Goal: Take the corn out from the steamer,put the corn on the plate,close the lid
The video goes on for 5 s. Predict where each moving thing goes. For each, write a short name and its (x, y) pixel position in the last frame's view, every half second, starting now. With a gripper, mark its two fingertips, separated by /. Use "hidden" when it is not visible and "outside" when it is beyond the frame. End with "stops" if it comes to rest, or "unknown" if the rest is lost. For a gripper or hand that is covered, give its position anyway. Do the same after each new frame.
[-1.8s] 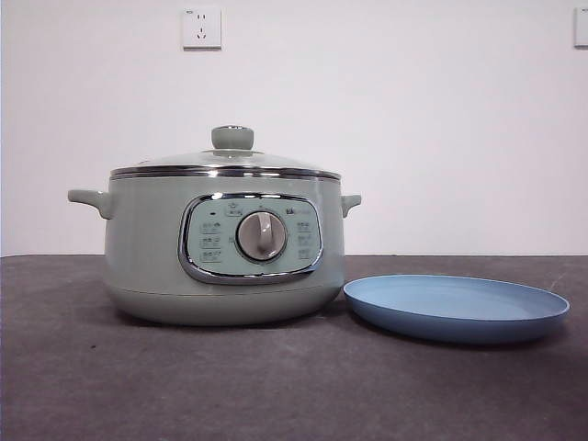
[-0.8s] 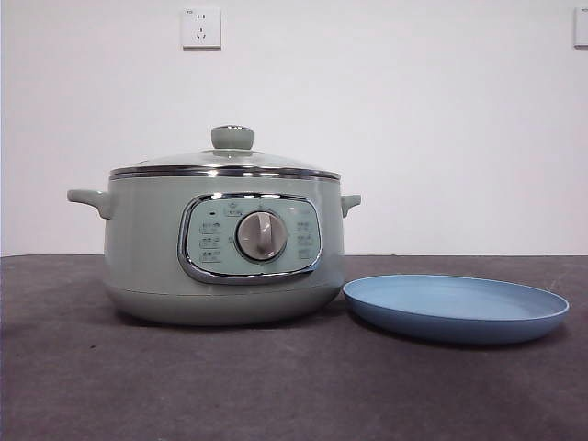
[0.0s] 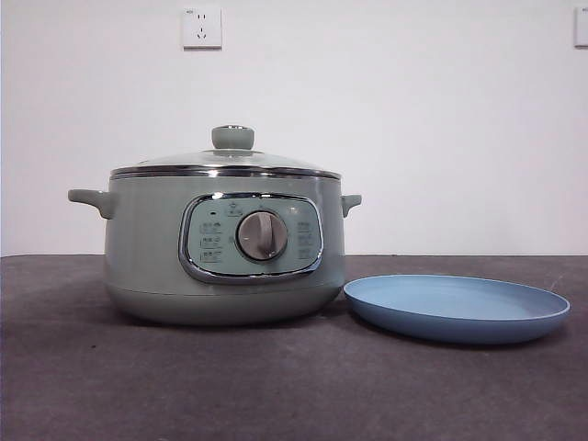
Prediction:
glass lid with knob: (227, 163) (227, 163) (227, 163) (227, 163) (227, 163) (227, 163) (227, 163) (227, 163) (226, 161) (222, 151) (196, 54)
left gripper: outside outside outside outside (195, 79)/(246, 53) (207, 113)/(259, 94) (210, 147)/(266, 139) (214, 152)/(263, 150) (218, 148)/(260, 147) (214, 134)/(255, 133) (190, 32)/(233, 32)

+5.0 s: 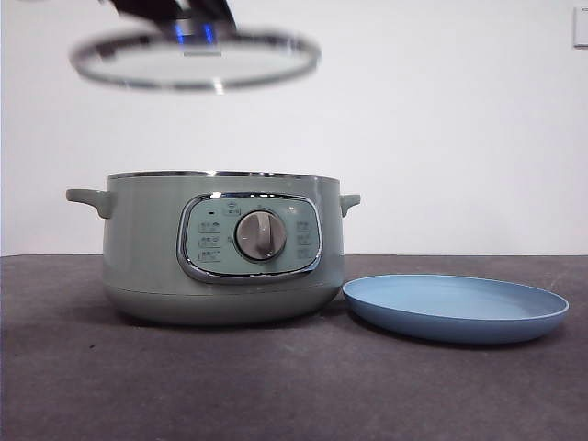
yellow corn cob: hidden hidden hidden hidden hidden hidden (283, 50) (430, 55) (457, 215) (466, 285) (465, 297)
right gripper: outside (392, 1)/(445, 27) (233, 35)/(306, 95) (202, 134)/(275, 171) (181, 217)/(247, 234) (197, 196)/(242, 206) (255, 55)/(300, 58) (390, 68)/(440, 52) (416, 218)/(457, 206) (424, 280)/(461, 274) (416, 291)/(472, 289)

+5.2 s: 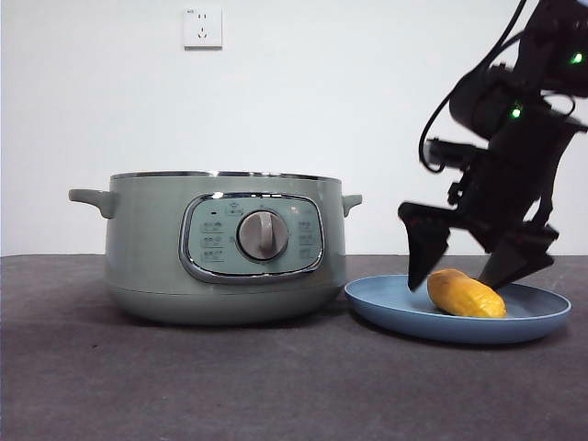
glass lid with knob: hidden hidden (181, 38) (219, 108) (229, 143) (228, 156) (228, 158) stops
left gripper: outside outside outside (209, 83)/(253, 83) (221, 124)/(261, 123) (222, 143)/(261, 143) (222, 144)/(262, 144) (219, 145)/(260, 147) (219, 145)/(260, 147) (214, 148)/(265, 150) (214, 148)/(266, 150)
right gripper: (412, 289)/(478, 290) (424, 151)/(502, 166) outside outside outside outside outside outside outside outside outside

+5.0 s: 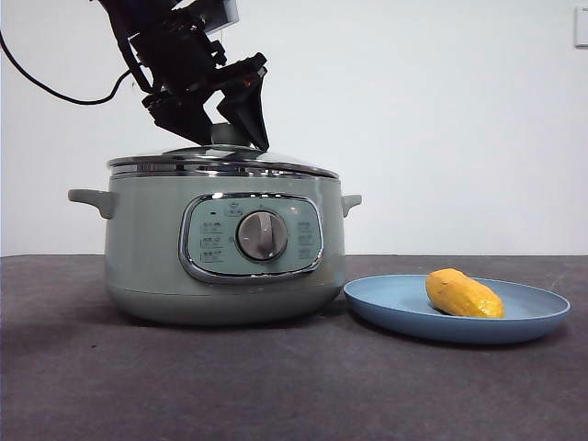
left gripper: (214, 148)/(266, 151) (211, 144)/(267, 142) (204, 81)/(258, 61) outside outside outside outside outside outside outside outside

